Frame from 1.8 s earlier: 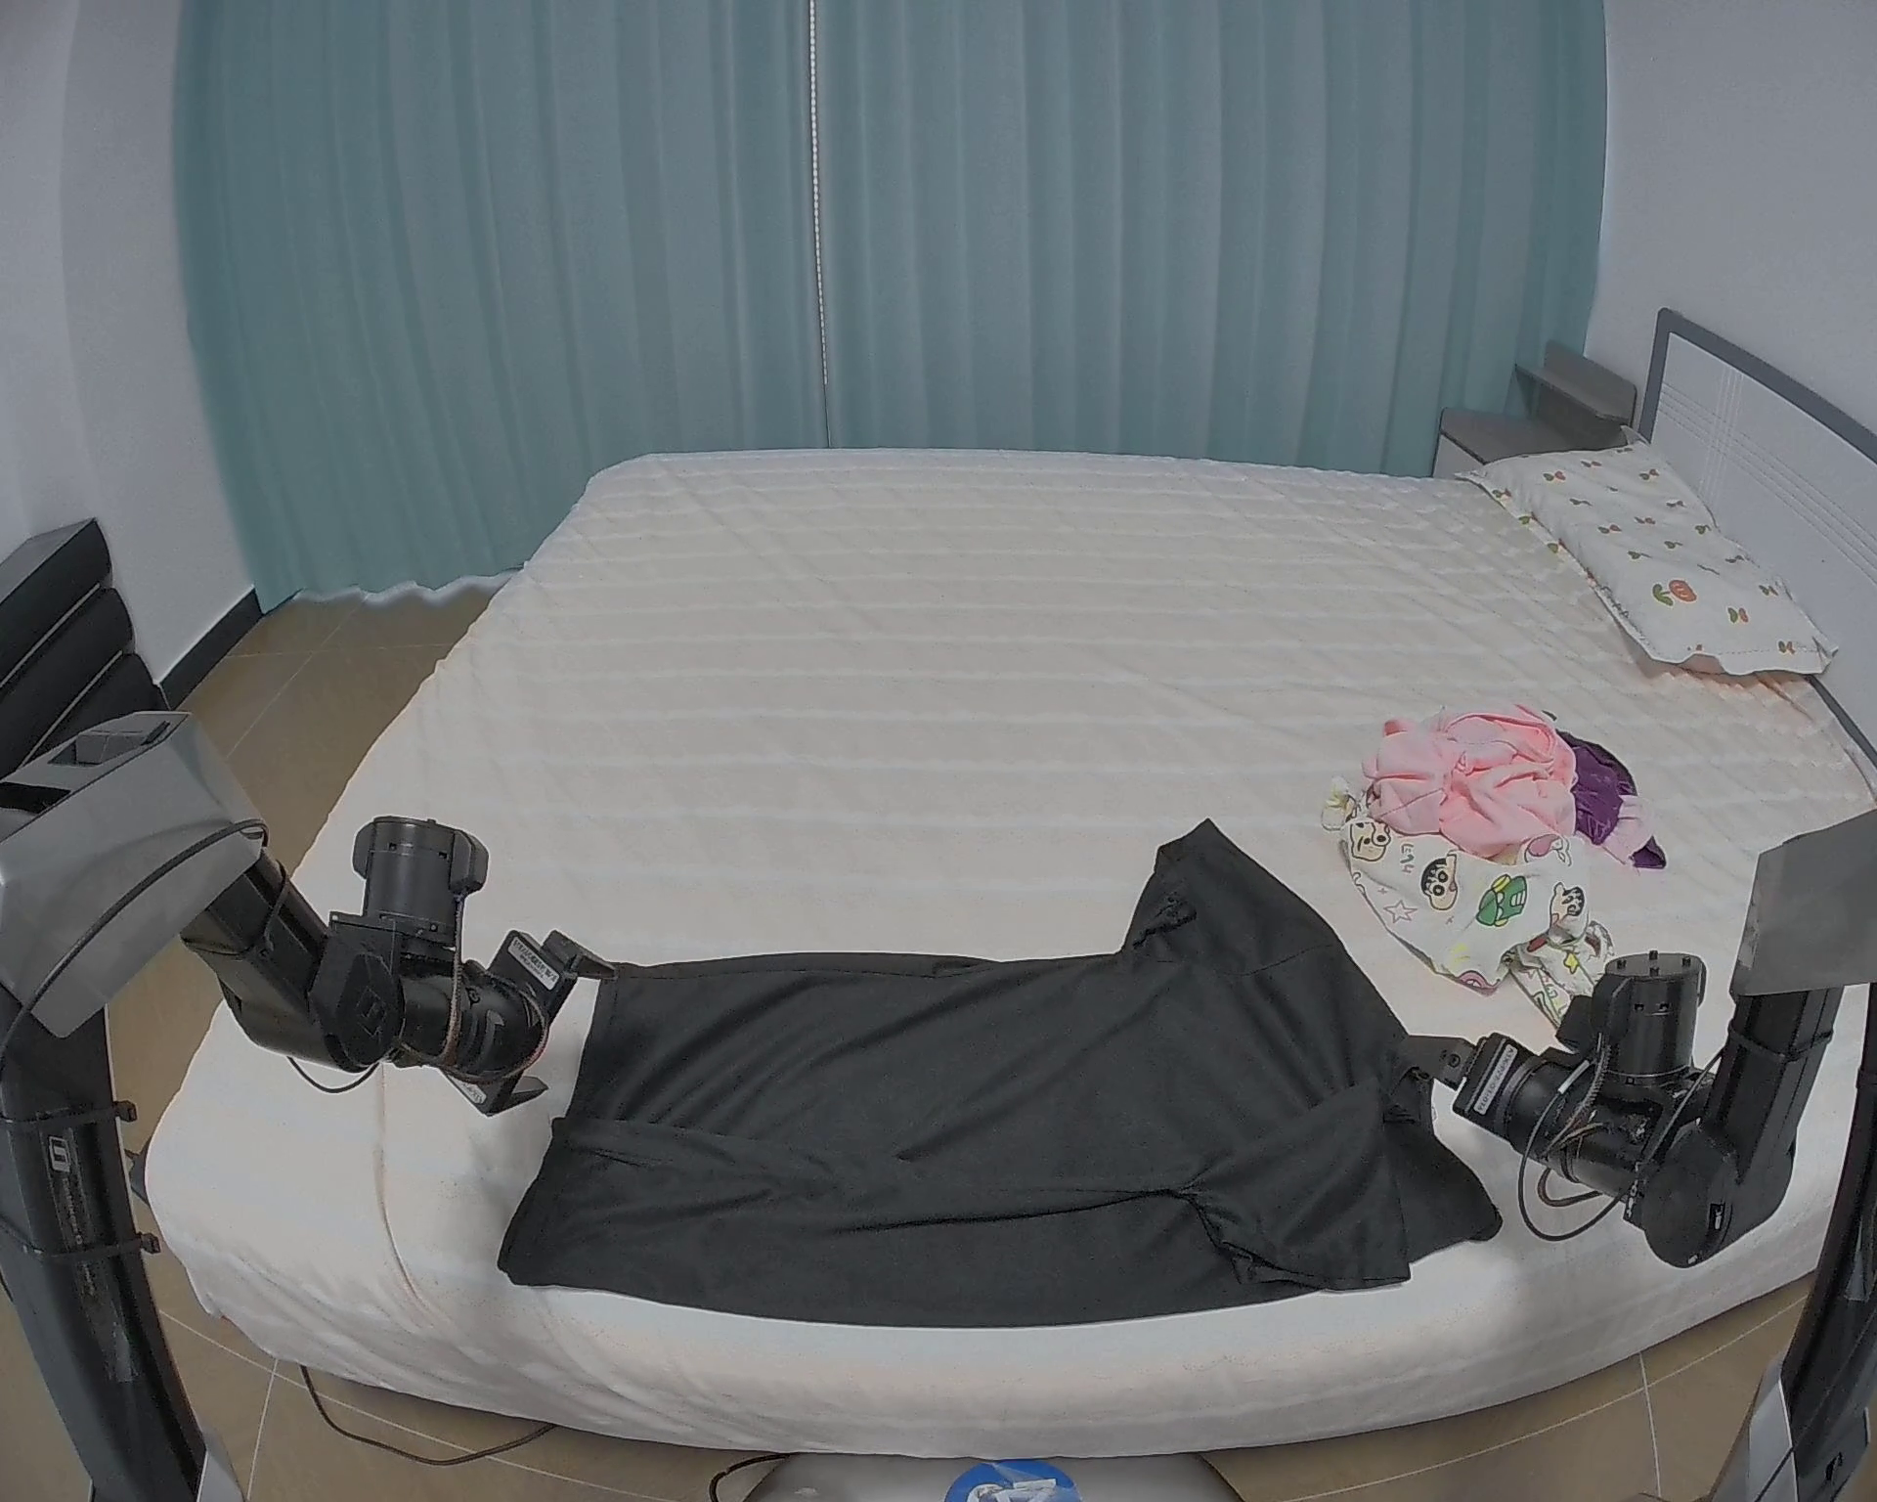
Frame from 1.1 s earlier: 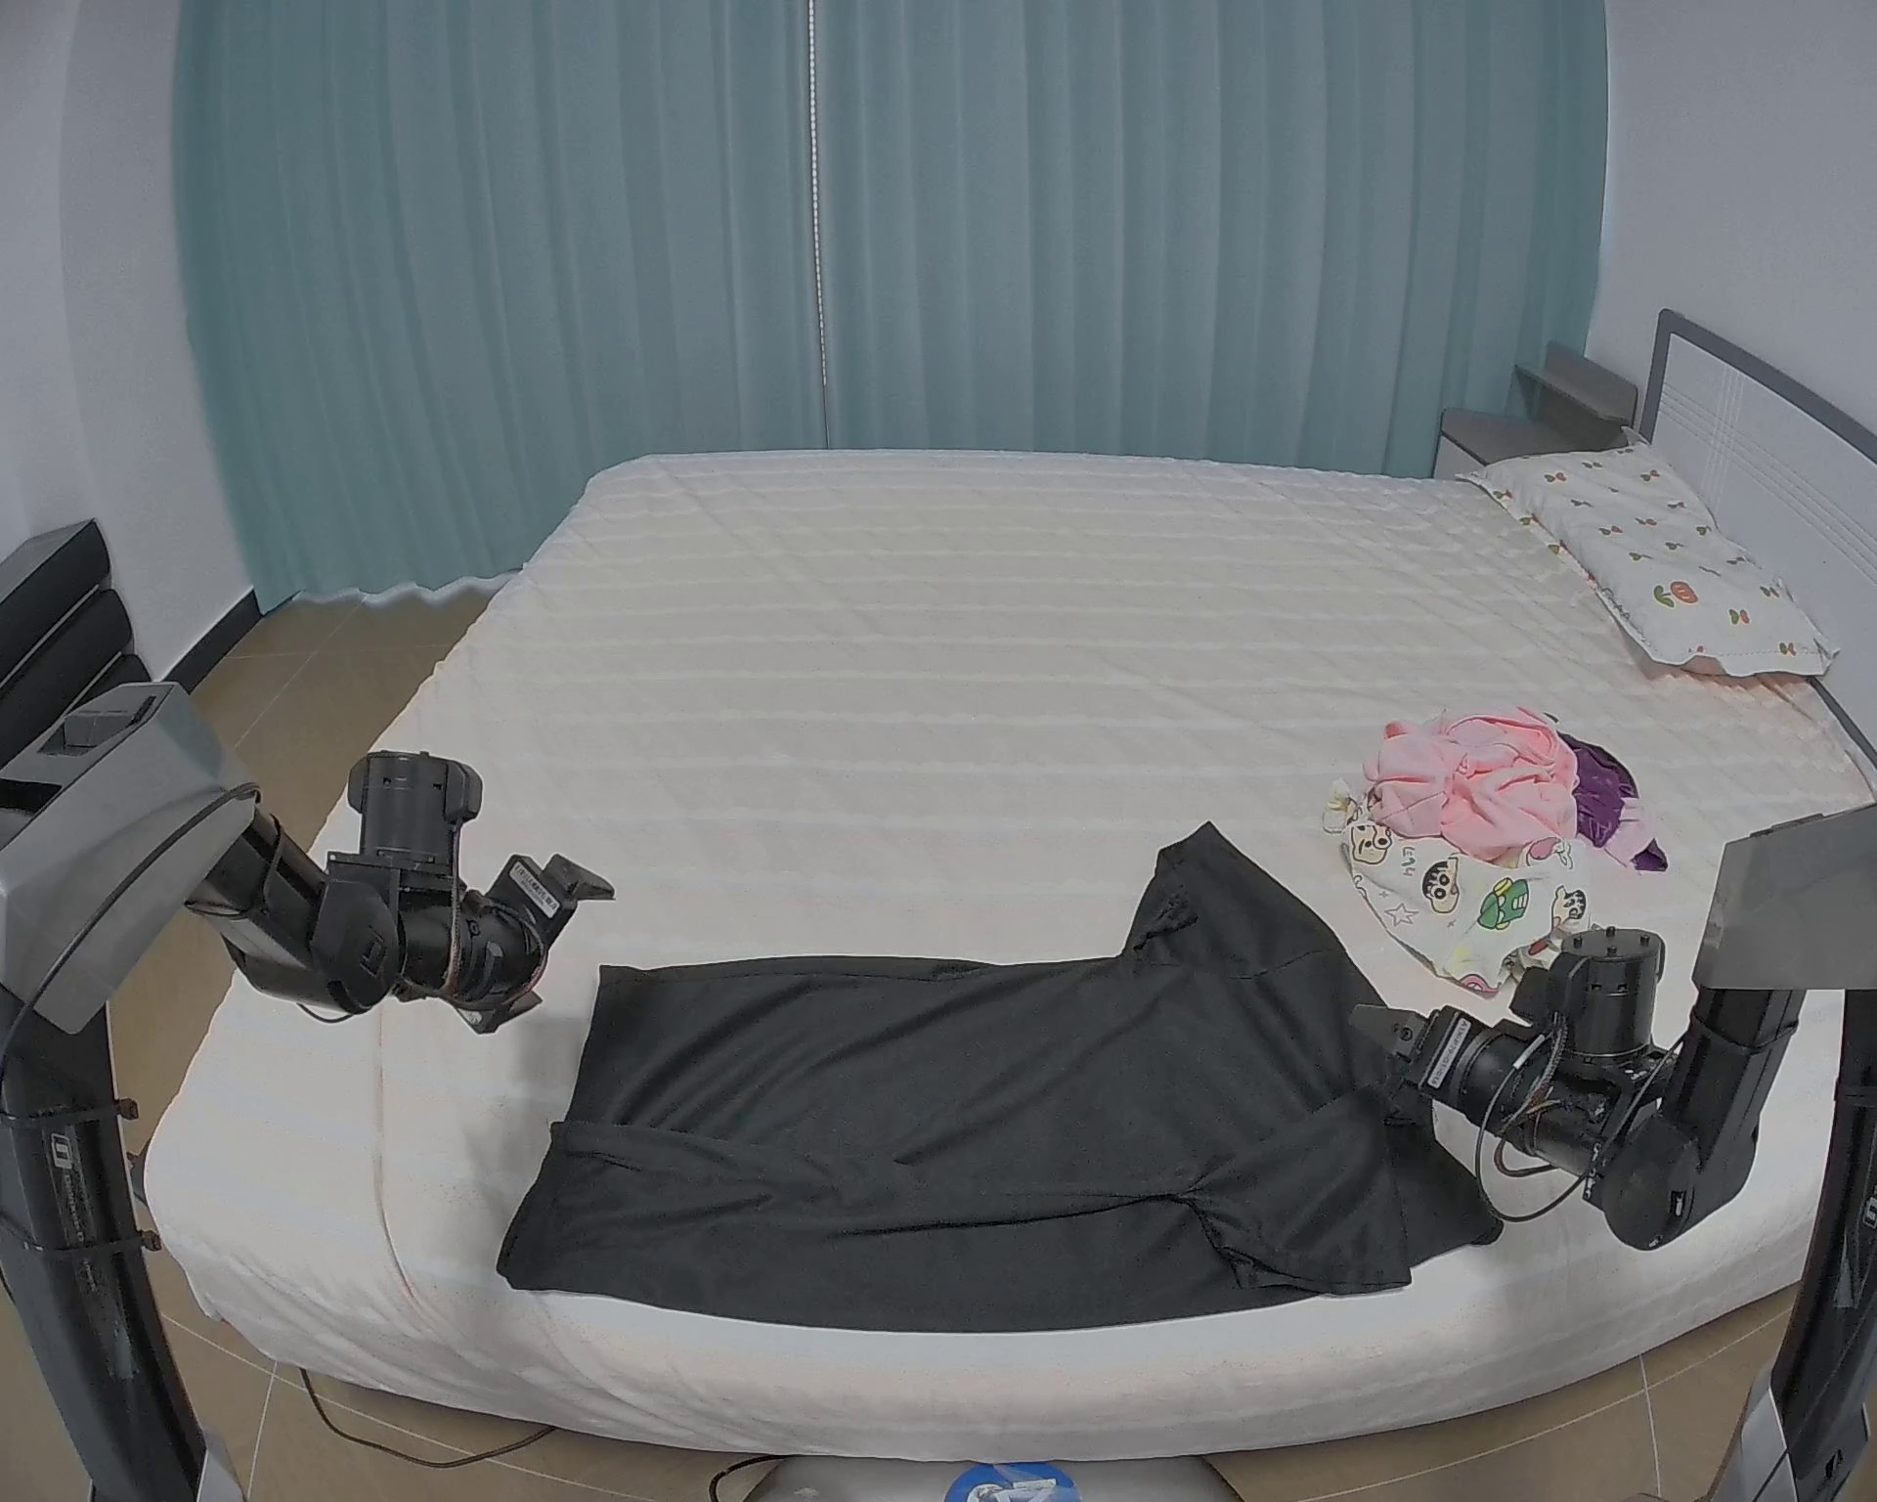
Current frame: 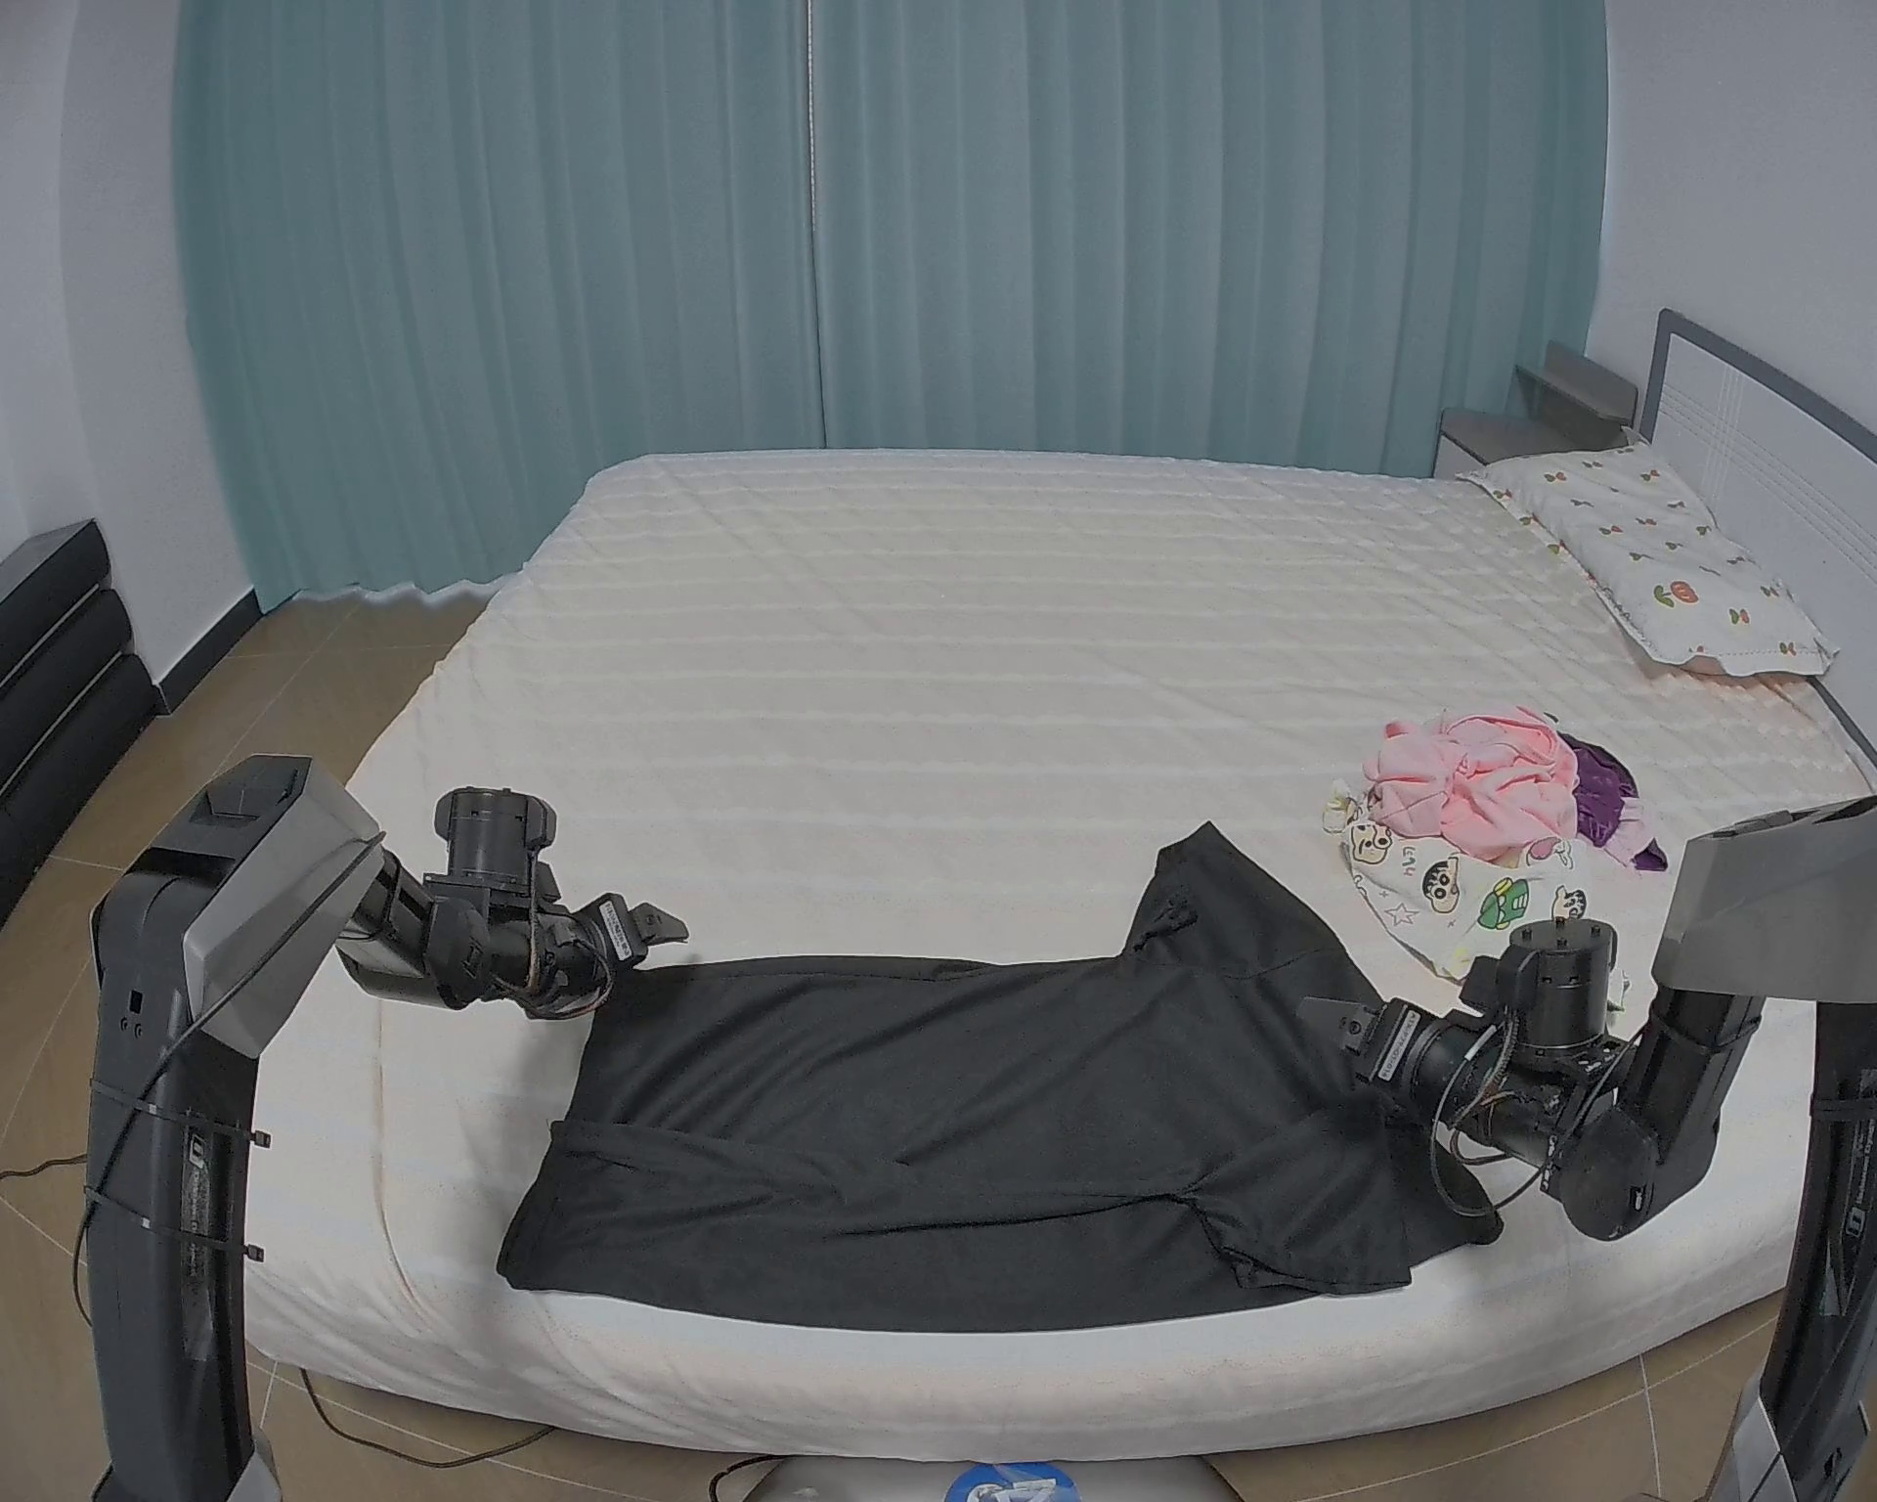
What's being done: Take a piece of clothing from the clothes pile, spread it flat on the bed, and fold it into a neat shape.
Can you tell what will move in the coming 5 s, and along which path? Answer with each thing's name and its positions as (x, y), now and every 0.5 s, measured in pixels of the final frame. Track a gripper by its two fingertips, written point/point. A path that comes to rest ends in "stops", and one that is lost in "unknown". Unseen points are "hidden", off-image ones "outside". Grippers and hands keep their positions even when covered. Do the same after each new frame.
robot's left gripper: (599, 982)/(680, 935) (630, 971)/(636, 967) (622, 976)/(628, 972) (619, 975)/(625, 970) (615, 969)/(621, 965) (599, 952)/(605, 947) (585, 931)/(591, 926) (579, 926)/(585, 921) (573, 909)/(579, 904) (564, 932)/(570, 927) (552, 946)/(559, 941)
robot's right gripper: (1307, 994)/(1397, 1037) (1273, 898)/(1364, 944) (1245, 882)/(1333, 901) (1242, 880)/(1324, 903) (1283, 881)/(1287, 882) (1318, 848)/(1322, 850) (1336, 828)/(1340, 830) (1348, 822)/(1353, 825) (1362, 819)/(1366, 821) (1360, 855)/(1364, 858) (1405, 858)/(1408, 861)

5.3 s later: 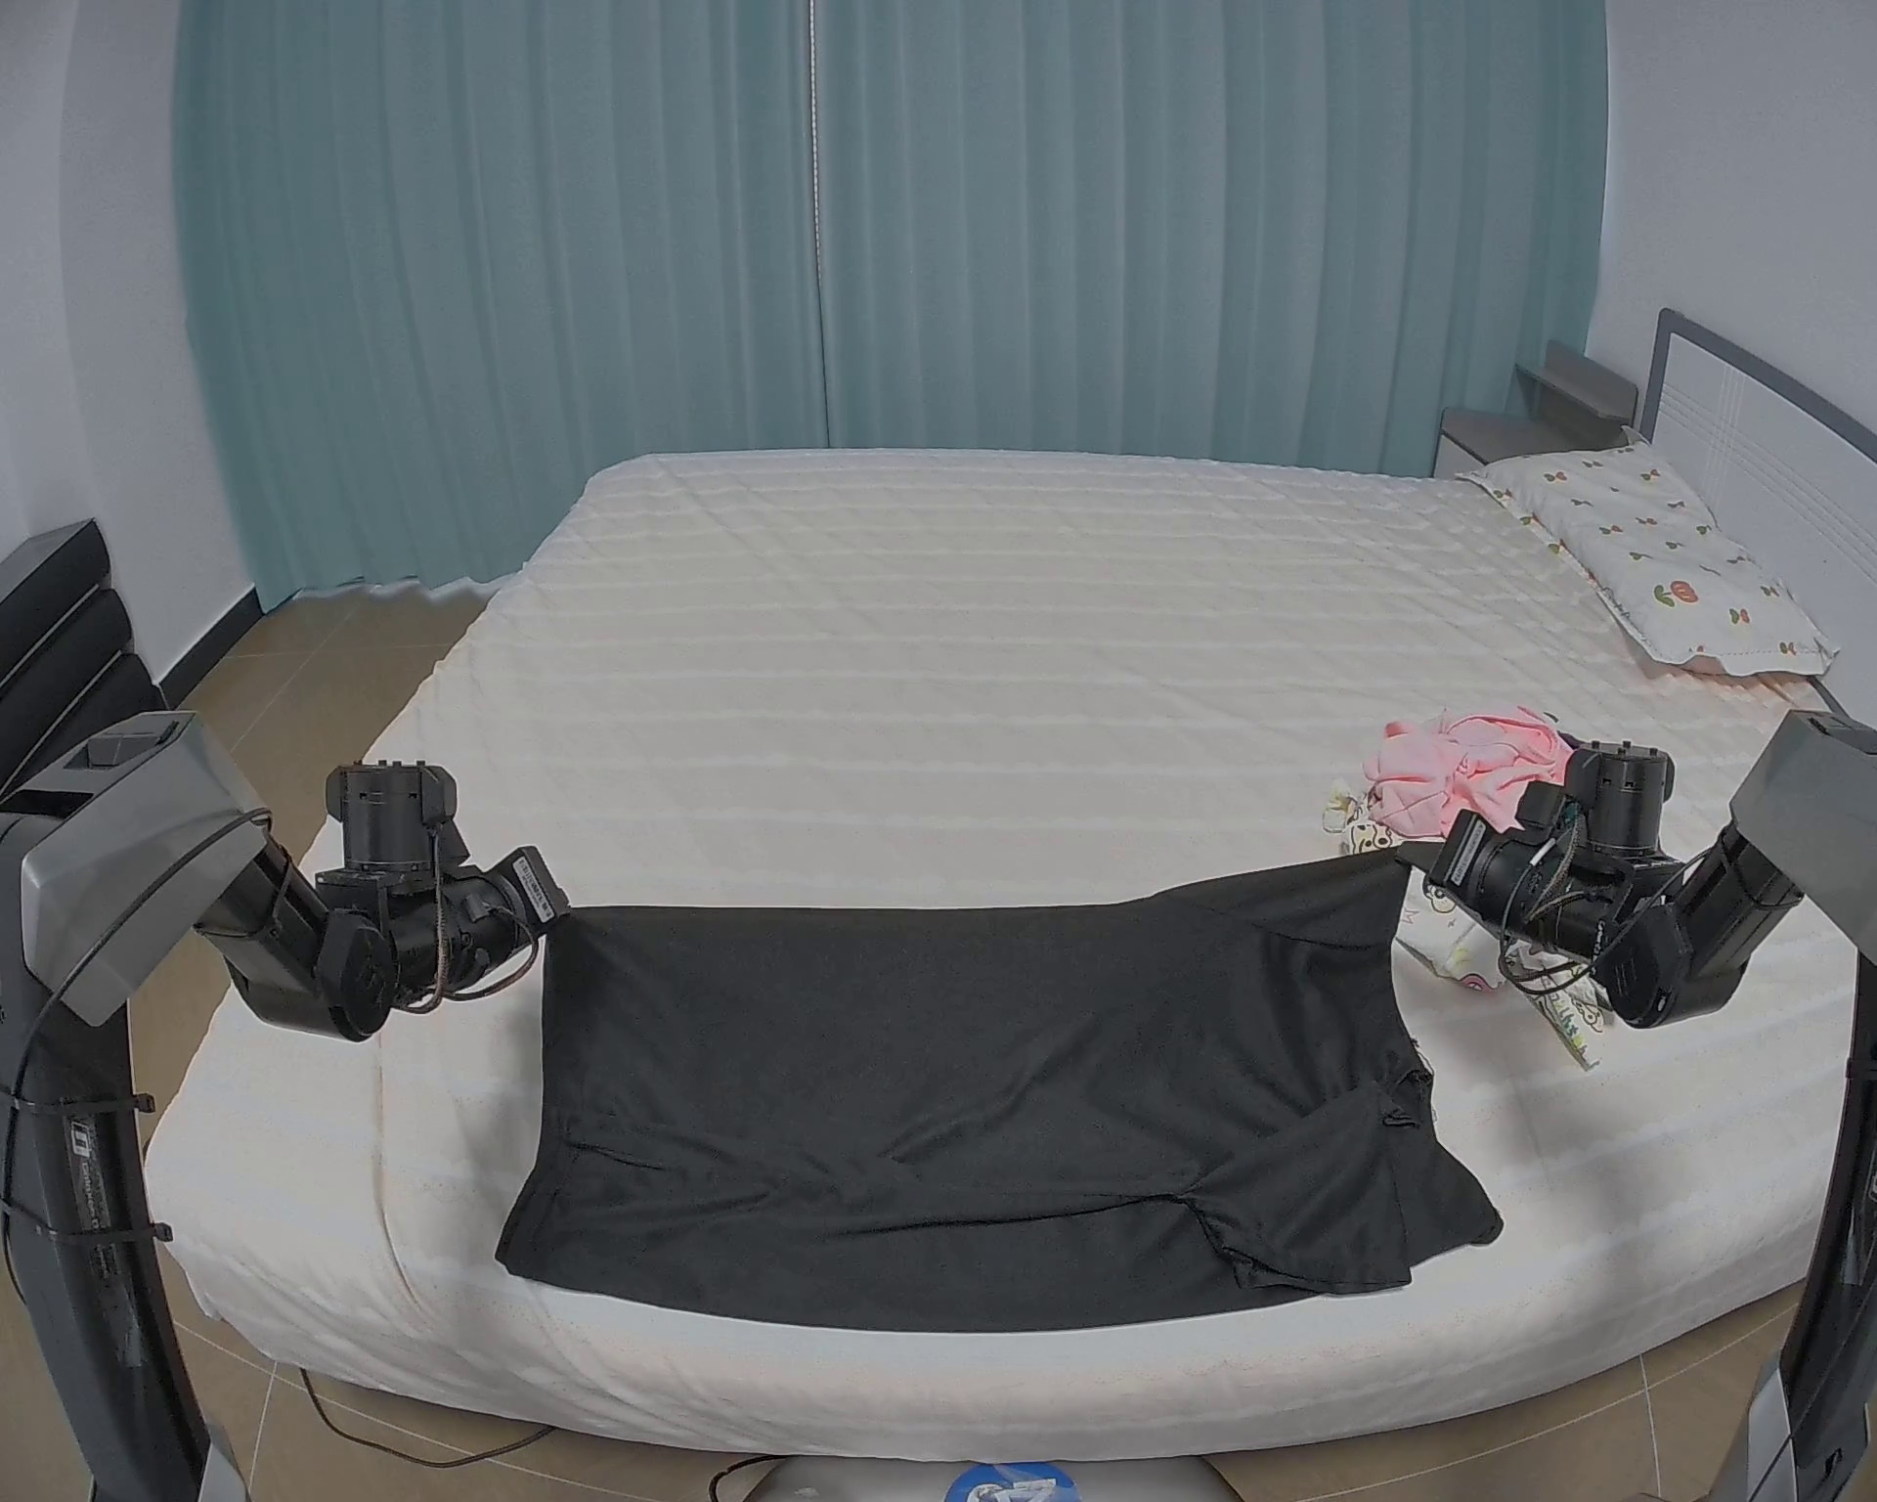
black T-shirt: (1012, 1100) (1011, 1121) (1010, 1141) (1009, 1162) (1009, 1168) stops
robot's left gripper: (556, 906)/(563, 901) (563, 947)/(569, 943) (560, 992)/(566, 988) (556, 1047)/(563, 1044) (550, 1084)/(557, 1082) (546, 1123)/(554, 1121) (546, 1149)/(554, 1148) (496, 1161)/(600, 1140) (468, 1123)/(541, 1046) (473, 1128)/(543, 1047) (478, 1138)/(550, 1059)
robot's right gripper: (1408, 844)/(1412, 847) (1401, 884)/(1405, 887) (1411, 942)/(1415, 945) (1409, 991)/(1413, 994) (1409, 1033)/(1413, 1035) (1411, 1067)/(1415, 1069) (1408, 1095)/(1413, 1096) (1377, 1045)/(1450, 1079) (1329, 1001)/(1408, 1039) (1349, 1060)/(1361, 1065) (1347, 1069)/(1395, 1091)

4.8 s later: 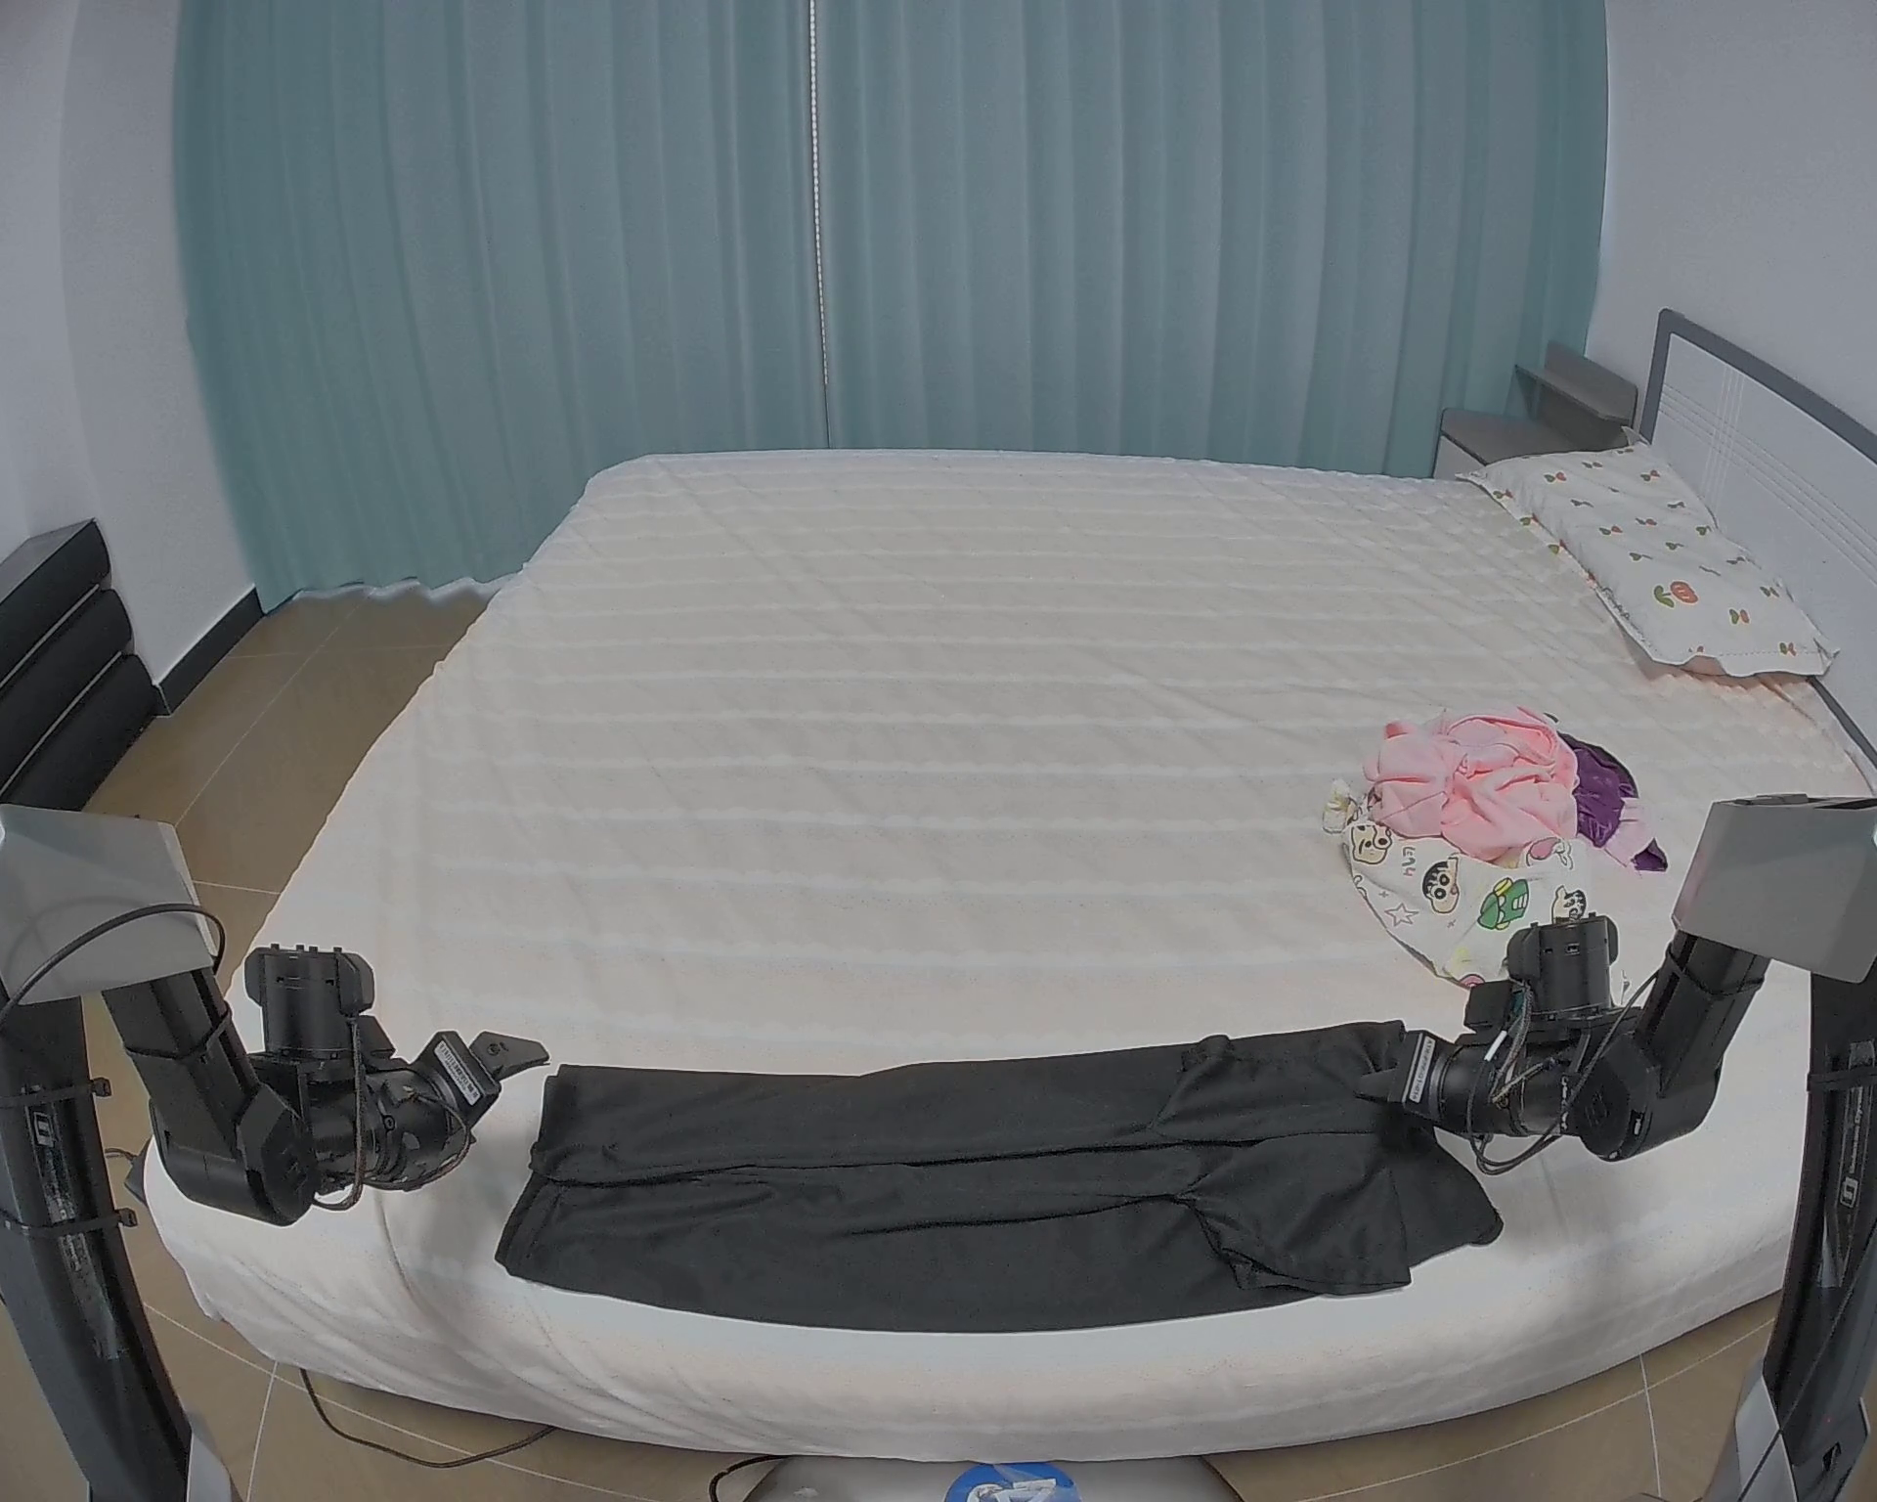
robot's left gripper: (473, 1134)/(544, 1054) (491, 1105)/(564, 1026) (521, 1064)/(605, 1001) (549, 1081)/(623, 1038) (555, 1059)/(560, 1056) (550, 1018)/(556, 1015) (493, 1068)/(580, 1010) (491, 1164)/(580, 1129) (516, 1201)/(561, 1193) (518, 1237)/(524, 1237) (484, 1253)/(543, 1246)
robot's right gripper: (1366, 1079)/(1372, 1082) (1342, 1053)/(1423, 1090) (1346, 1066)/(1428, 1103) (1347, 1072)/(1428, 1109) (1347, 1075)/(1429, 1112) (1348, 1080)/(1430, 1117) (1357, 1070)/(1436, 1110) (1372, 1080)/(1449, 1123) stops

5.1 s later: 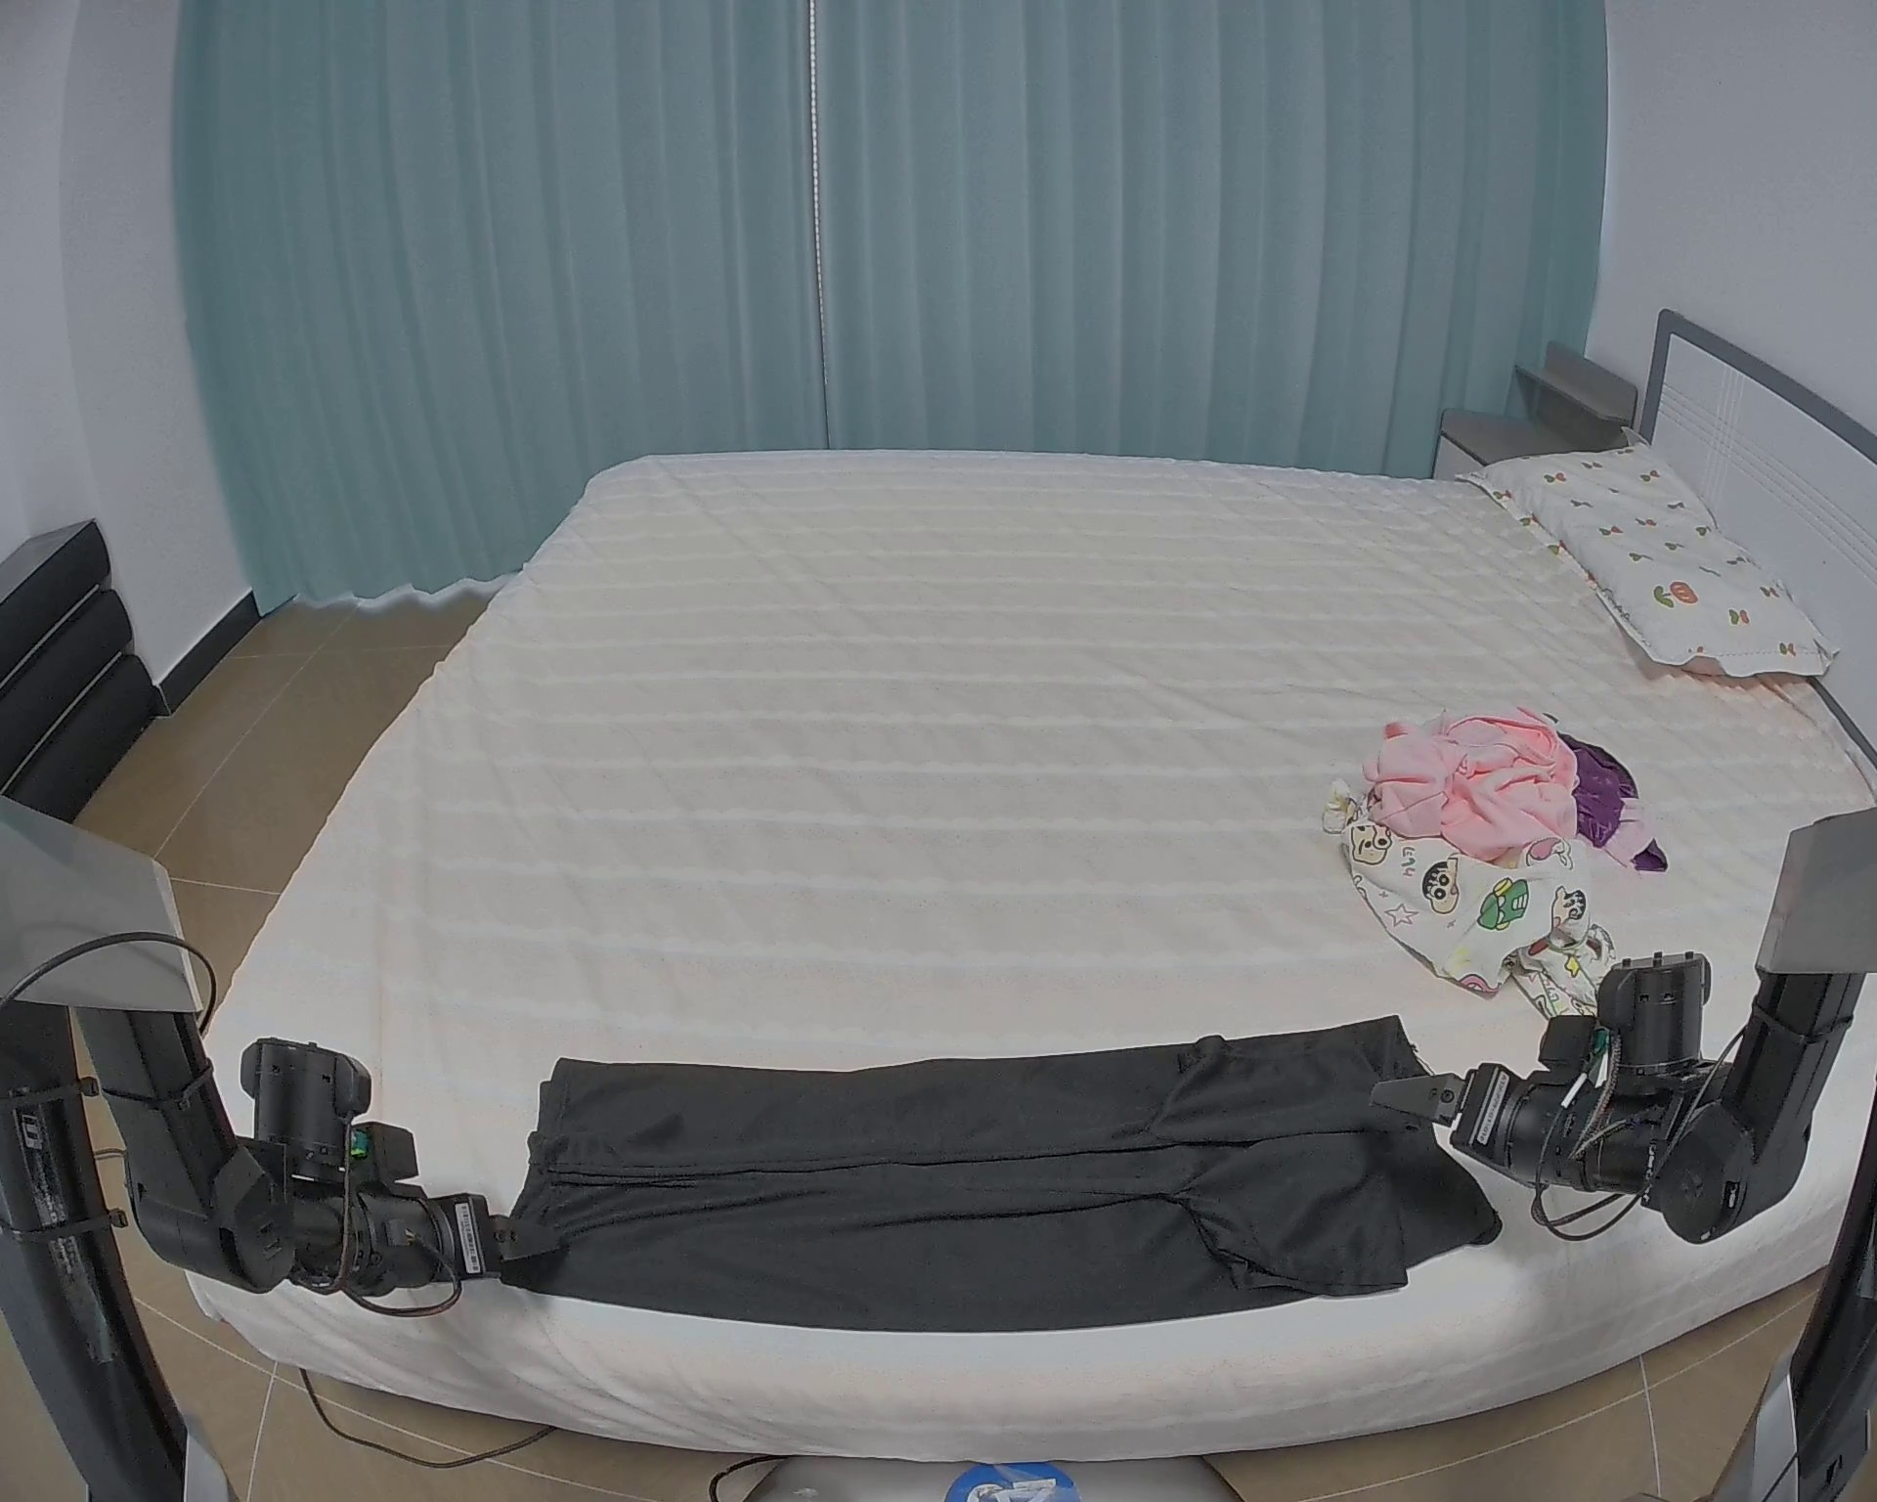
robot's left gripper: (465, 1243)/(556, 1228) (471, 1123)/(552, 1047) (576, 1089)/(657, 996) (551, 1134)/(645, 1064) (498, 1114)/(588, 1047) (528, 1145)/(629, 1108) (570, 1159)/(629, 1140) (589, 1150)/(598, 1147) (589, 1145)/(598, 1142) (590, 1136)/(599, 1132) (590, 1122)/(599, 1118)

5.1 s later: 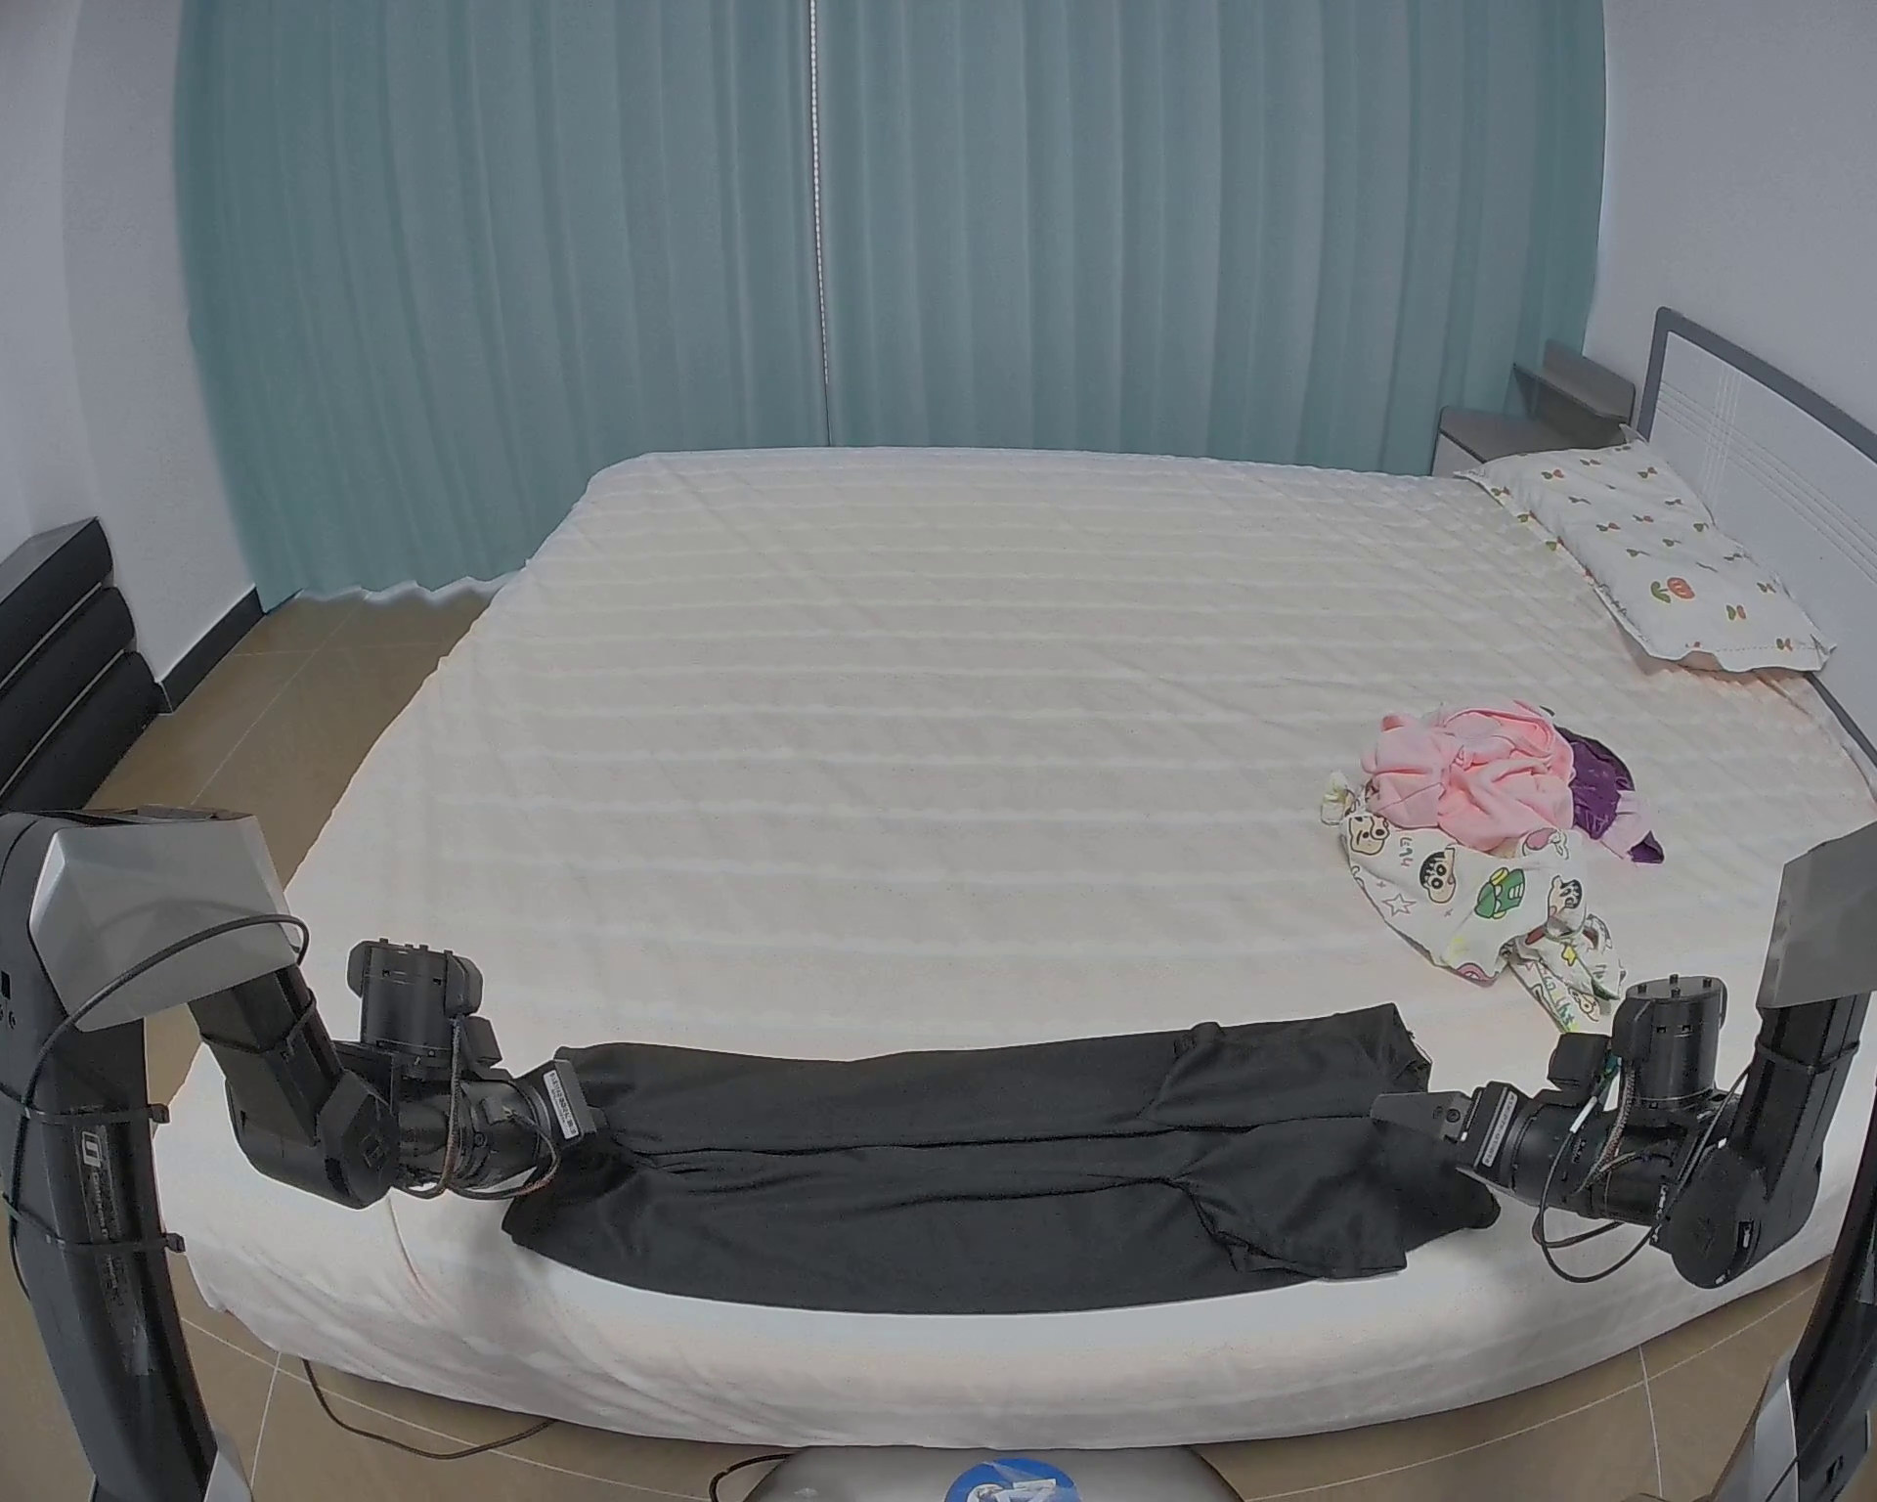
black T-shirt: (1009, 1162) (1018, 1156) (1000, 1159) (982, 1162) (940, 1167) (916, 1168) (918, 1149) (903, 1126) (867, 1124) (794, 1126) (741, 1134)
robot's left gripper: (591, 1122)/(600, 1118) (593, 1112)/(602, 1108) (615, 1100)/(624, 1095) (641, 1097)/(651, 1092) (663, 1092)/(674, 1087) (671, 1087)/(681, 1083) (672, 1090)/(683, 1086) (698, 1070)/(709, 1065) (734, 1049)/(745, 1044) (781, 1039)/(792, 1033) (806, 1029)/(817, 1024)

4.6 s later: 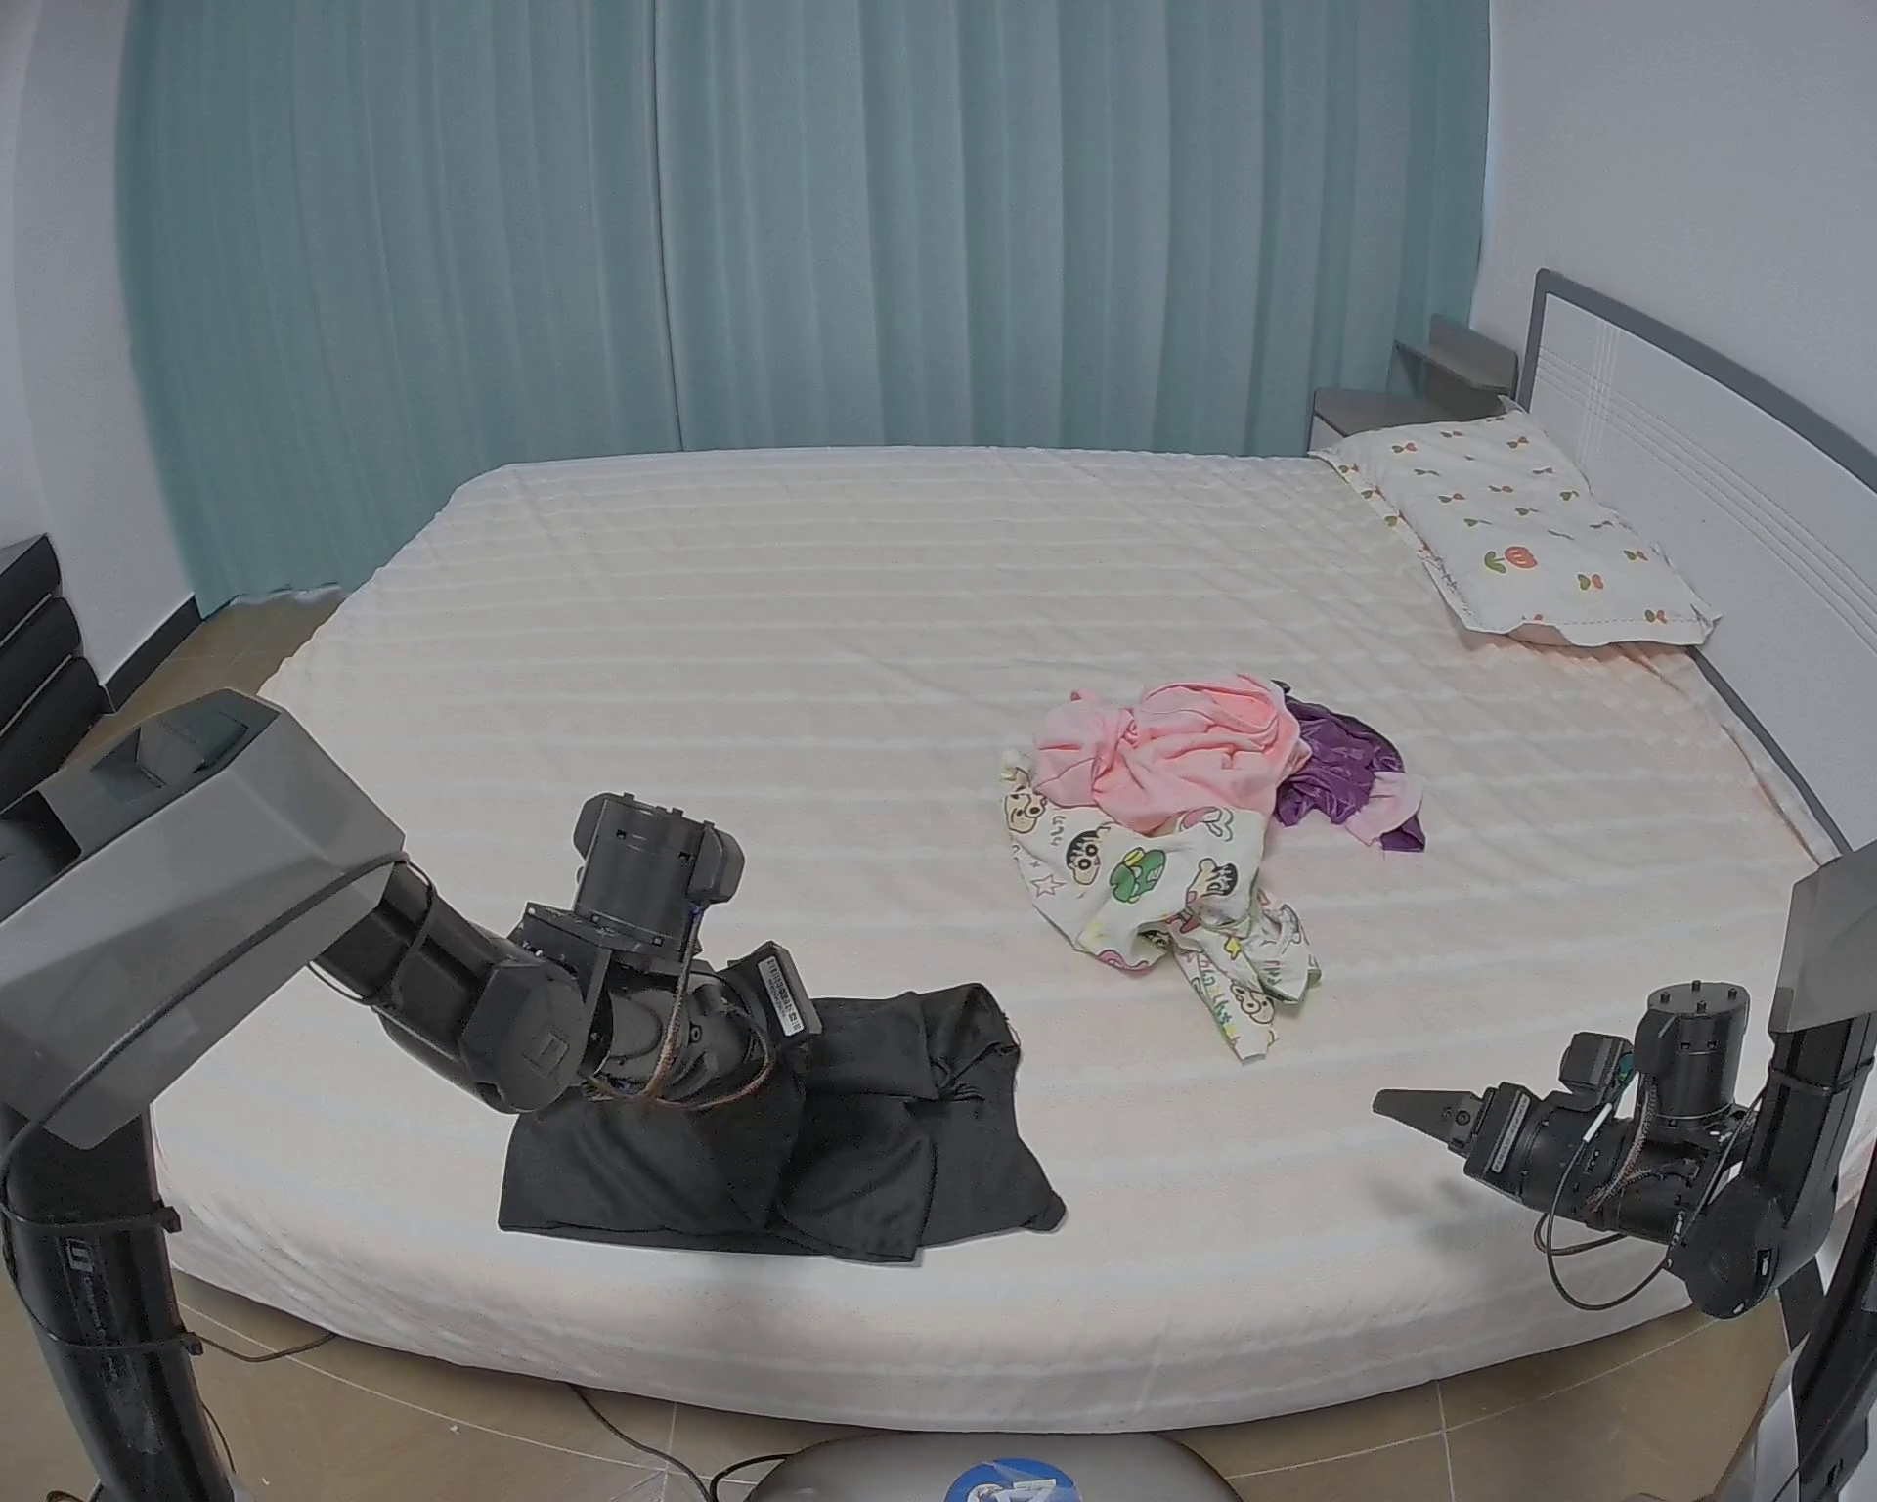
black T-shirt: (777, 1126) (731, 1136) (706, 1141) (710, 1141) (711, 1109) (734, 1090) (823, 1092) (947, 1094) (1059, 1097) (1065, 1112) (1065, 1112)
robot's left gripper: (792, 1035)/(803, 1030) (809, 1032)/(821, 1026) (763, 1063)/(879, 987) (641, 1058)/(729, 946) (553, 1089)/(616, 963) (513, 1063)/(563, 934) (499, 1058)/(543, 929) (500, 1070)/(543, 942) (503, 1080)/(546, 953) stops
robot's right gripper: (1384, 1093)/(1455, 1136) (1381, 1097)/(1452, 1139) (1370, 1106)/(1443, 1147) (1336, 1119)/(1412, 1156) (1243, 1100)/(1344, 1129) (1169, 1066)/(1287, 1095) (1104, 1043)/(1235, 1067) (1063, 1071)/(1202, 1089) (1104, 1061)/(1242, 1069) (1171, 1080)/(1303, 1088) (1290, 1132)/(1418, 1140)

